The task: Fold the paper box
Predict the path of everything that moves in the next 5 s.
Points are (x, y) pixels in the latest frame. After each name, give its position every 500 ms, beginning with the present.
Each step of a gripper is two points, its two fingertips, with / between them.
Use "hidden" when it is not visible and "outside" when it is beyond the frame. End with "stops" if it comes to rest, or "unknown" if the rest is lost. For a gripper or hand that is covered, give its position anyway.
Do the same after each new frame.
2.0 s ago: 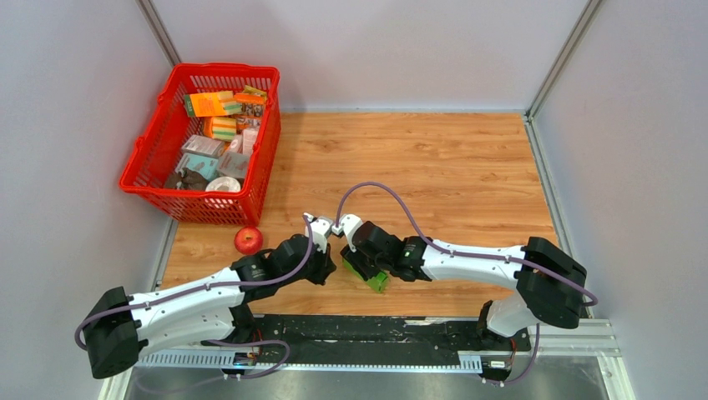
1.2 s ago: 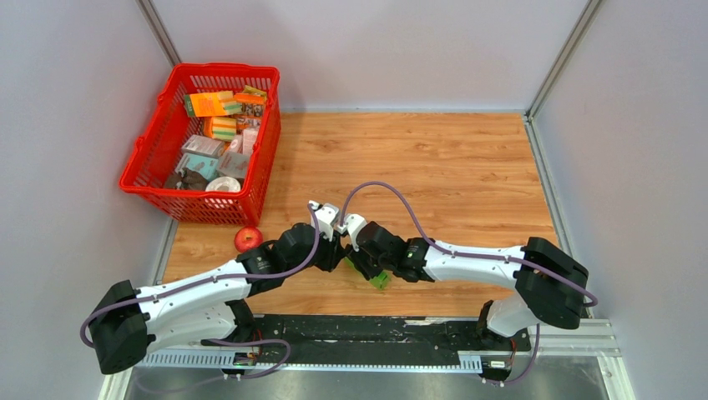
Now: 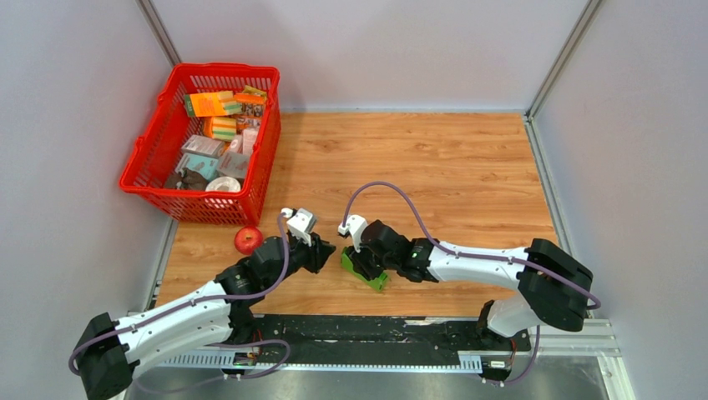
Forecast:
robot's left gripper: (330, 243)/(335, 246) (337, 247)/(343, 251) (338, 245)/(345, 249) (345, 245)/(347, 247) (346, 246)/(346, 246) (343, 246)/(347, 248) stops
robot's right gripper: (355, 268)/(360, 262) (354, 269)/(359, 263) (354, 269)/(358, 263) (354, 270)/(358, 264) (354, 270)/(358, 264) (354, 270)/(358, 264) (353, 270)/(358, 264) (353, 270)/(358, 264) (353, 270)/(357, 264) (351, 273)/(361, 260) (368, 270)/(389, 259)

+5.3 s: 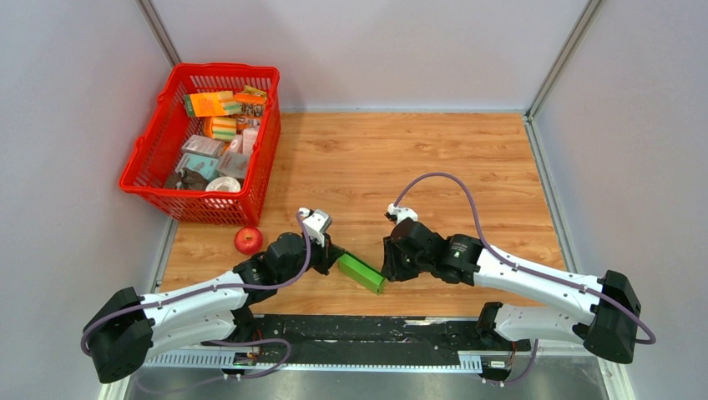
robot's left gripper: (344, 250)/(344, 250) (344, 250)/(344, 250) (345, 251)/(345, 251) (344, 250)/(344, 250) (342, 249)/(342, 249) (341, 250)/(341, 250) (339, 251)/(339, 251) (340, 254)/(340, 254) (340, 255)/(340, 255) (338, 256)/(339, 256) (322, 258)/(327, 261)
robot's right gripper: (383, 273)/(388, 271) (384, 279)/(389, 278) (383, 283)/(383, 283) (382, 277)/(382, 277) (382, 272)/(382, 272) (382, 270)/(382, 270) (380, 275)/(380, 275) (377, 274)/(393, 263) (355, 285)/(368, 263) (359, 273)/(367, 261) (362, 266)/(368, 257)

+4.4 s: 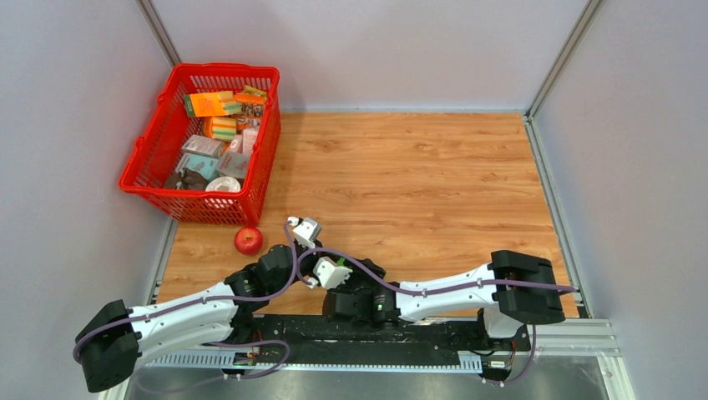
green paper box: (357, 274) (360, 267) (357, 266) (350, 267) (347, 267) (345, 271) (344, 269) (350, 267) stops
robot's left gripper: (339, 255)/(339, 255) (326, 259)/(331, 262) (314, 265)/(318, 266) (327, 277)/(328, 278) (325, 273)/(326, 274) (323, 273)/(323, 273) (322, 267)/(322, 267) (335, 282)/(335, 282) (325, 281)/(328, 281) (322, 270)/(335, 269) (329, 270)/(336, 268)
robot's right gripper: (358, 275)/(367, 260) (361, 268)/(367, 260) (360, 257)/(368, 250) (351, 258)/(361, 252) (360, 255)/(372, 250) (350, 248)/(351, 247) (361, 245)/(362, 244) (367, 275)/(368, 274) (378, 266)/(384, 263) (361, 263)/(373, 259) (356, 261)/(368, 258)

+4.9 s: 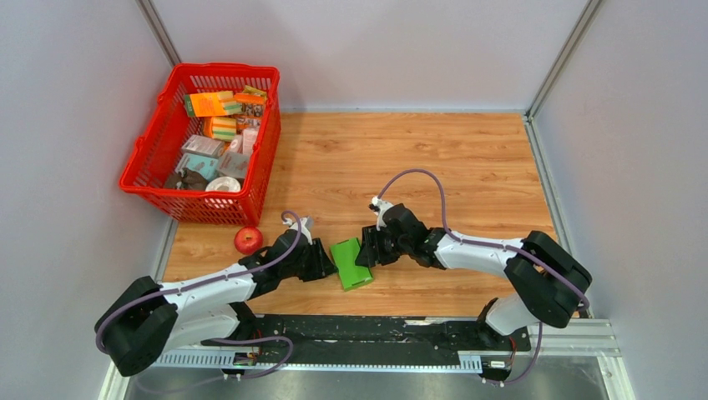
green paper box: (352, 264) (351, 263) (351, 263) (351, 263) (350, 262) (347, 260) (356, 250) (419, 197) (484, 140) (491, 140) (485, 139)
robot's left gripper: (329, 270)/(336, 269) (327, 273)/(329, 273) (319, 272)/(332, 269) (325, 267)/(336, 264) (330, 265)/(331, 265) (332, 264)/(332, 264) (317, 268)/(322, 267) (310, 259)/(316, 259) (312, 263)/(318, 264) (310, 270)/(316, 272) (311, 270)/(316, 271)
robot's right gripper: (356, 261)/(368, 258) (354, 260)/(366, 257) (358, 255)/(372, 254) (358, 257)/(371, 256) (355, 258)/(369, 256) (348, 257)/(357, 257) (349, 255)/(353, 255) (397, 207)/(405, 206) (474, 152)/(480, 149) (489, 138)/(495, 133) (452, 143)/(472, 131)

